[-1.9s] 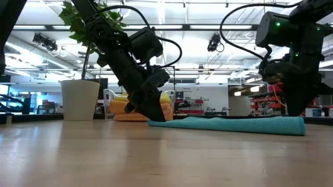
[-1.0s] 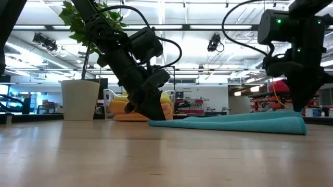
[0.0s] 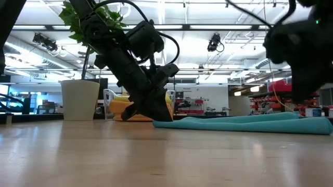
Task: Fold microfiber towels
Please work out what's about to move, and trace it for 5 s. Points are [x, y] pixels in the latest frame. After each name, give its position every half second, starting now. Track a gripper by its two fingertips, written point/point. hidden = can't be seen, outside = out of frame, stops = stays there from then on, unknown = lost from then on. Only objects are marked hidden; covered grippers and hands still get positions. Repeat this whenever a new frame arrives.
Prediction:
teal microfiber towel: [247, 125] [248, 125] [250, 125] [253, 126] [253, 126] [252, 126] [250, 127] [248, 127] [237, 130] [225, 133] [222, 133]
robot's left gripper: [169, 129]/[169, 129] [169, 129]/[169, 128] [183, 96]/[184, 94] [201, 121]/[202, 121] [199, 122]/[199, 122] [197, 122]/[197, 122] [172, 123]/[173, 122] [174, 130]/[174, 129] [154, 143]/[154, 142] [175, 87]/[176, 86] [132, 141]/[132, 141]
robot's right gripper: [294, 98]/[297, 100] outside [326, 99]/[326, 99] [324, 135]/[324, 135] outside [301, 118]/[302, 118] [293, 112]/[293, 112] [326, 122]/[326, 122] outside [296, 85]/[296, 86] outside

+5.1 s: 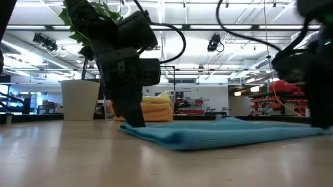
teal microfiber towel: [221, 133] [216, 133] [217, 133] [217, 133] [216, 135] [214, 141] [216, 144] stops
robot's left gripper: [132, 142]/[131, 141] [152, 133]/[153, 132] [158, 124]/[158, 123] [188, 84]/[188, 83] [141, 125]/[141, 125] [98, 133]/[97, 132] [44, 36]/[41, 35] [75, 113]/[30, 122] [110, 120]/[77, 135] [100, 146]/[63, 162] [98, 150]/[61, 165]
robot's right gripper: [322, 134]/[323, 134] [270, 116]/[270, 116] [265, 88]/[265, 88] [276, 61]/[275, 62] [248, 128]/[248, 128] outside outside outside [288, 53]/[260, 63] [324, 62]/[279, 71] outside/[317, 132]

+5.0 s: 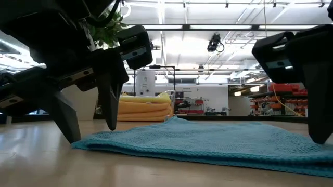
teal microfiber towel: [217, 144] [221, 146] [207, 141] [199, 141] [194, 144] [194, 142] [207, 125] [225, 100] [211, 119] [203, 119] [196, 120]
robot's left gripper: [98, 150]/[61, 165] [83, 163]/[66, 168] [74, 123]/[73, 123] [71, 78]/[70, 78] [71, 78]/[71, 78] [73, 77]/[72, 77] [89, 55]/[88, 55] [148, 64]/[148, 64] [157, 103]/[157, 103] [159, 105]/[159, 105] [159, 109]/[160, 109]
robot's right gripper: outside/[317, 132] outside outside outside outside/[328, 141] outside outside [289, 62]/[289, 63] [254, 105]/[254, 106] [241, 108]/[241, 108] [240, 103]/[248, 105]

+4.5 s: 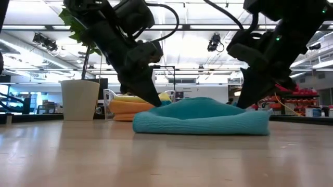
teal microfiber towel: [203, 119] [196, 120] [190, 122] [195, 123] [195, 123] [196, 123] [199, 123] [200, 123] [200, 123] [203, 123] [204, 123]
robot's left gripper: [159, 105]/[159, 105] [159, 109]/[160, 109] [161, 111]/[161, 111] [158, 96]/[163, 93] [174, 106]/[175, 104] [178, 121]/[178, 121] [187, 83]/[187, 82] [186, 108]/[187, 108] [193, 116]/[193, 116] [188, 118]/[188, 118] [187, 71]/[187, 70]
robot's right gripper: [241, 108]/[241, 108] [240, 103]/[248, 105] [230, 107]/[231, 107] [233, 124]/[234, 124] [232, 122]/[232, 122] [235, 124]/[235, 124] [243, 106]/[243, 106] [228, 103]/[228, 103] [226, 111]/[227, 111] [245, 128]/[245, 128] [236, 100]/[236, 100]

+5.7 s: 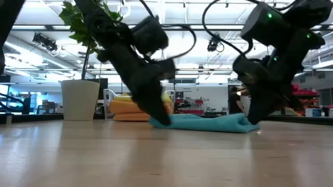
teal microfiber towel: [205, 123] [213, 124] [217, 124] [217, 124] [217, 124] [216, 125] [209, 117] [193, 99] [147, 80] [141, 87] [142, 88]
robot's left gripper: [169, 126]/[169, 126] [183, 122]/[184, 120] [163, 38]/[161, 35] [170, 93]/[158, 99] [176, 119]/[156, 130] [172, 127]/[158, 134] [170, 136]/[166, 137] [160, 88]/[160, 87] [123, 58]/[123, 58] [119, 73]/[120, 73] [126, 85]/[126, 85]
robot's right gripper: [251, 123]/[251, 123] [250, 125]/[250, 125] [244, 73]/[244, 73] [277, 92]/[259, 86] [285, 115]/[255, 102] [276, 127]/[253, 115] [269, 135]/[267, 134] [232, 75]/[232, 75] [180, 62]/[181, 62] [168, 73]/[168, 74] [169, 84]/[169, 84]

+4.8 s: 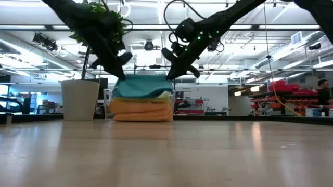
teal microfiber towel: [143, 86] [142, 91] [142, 93] [142, 94] [143, 94] [143, 94] [143, 94] [143, 94] hidden hidden hidden
green microfiber towel: hidden hidden hidden hidden hidden hidden hidden [255, 61] [188, 68] [142, 75] [122, 79]
robot's left gripper: [124, 79]/[124, 79] [122, 89]/[123, 89] [121, 83]/[126, 84] [127, 50]/[131, 44] outside outside outside outside outside outside outside
robot's right gripper: [168, 80]/[168, 80] [166, 89]/[166, 89] [168, 82]/[172, 85] [181, 53]/[187, 57] outside/[202, 7] outside outside outside [309, 25]/[296, 42] [233, 89]/[227, 92] [212, 115]/[203, 109]

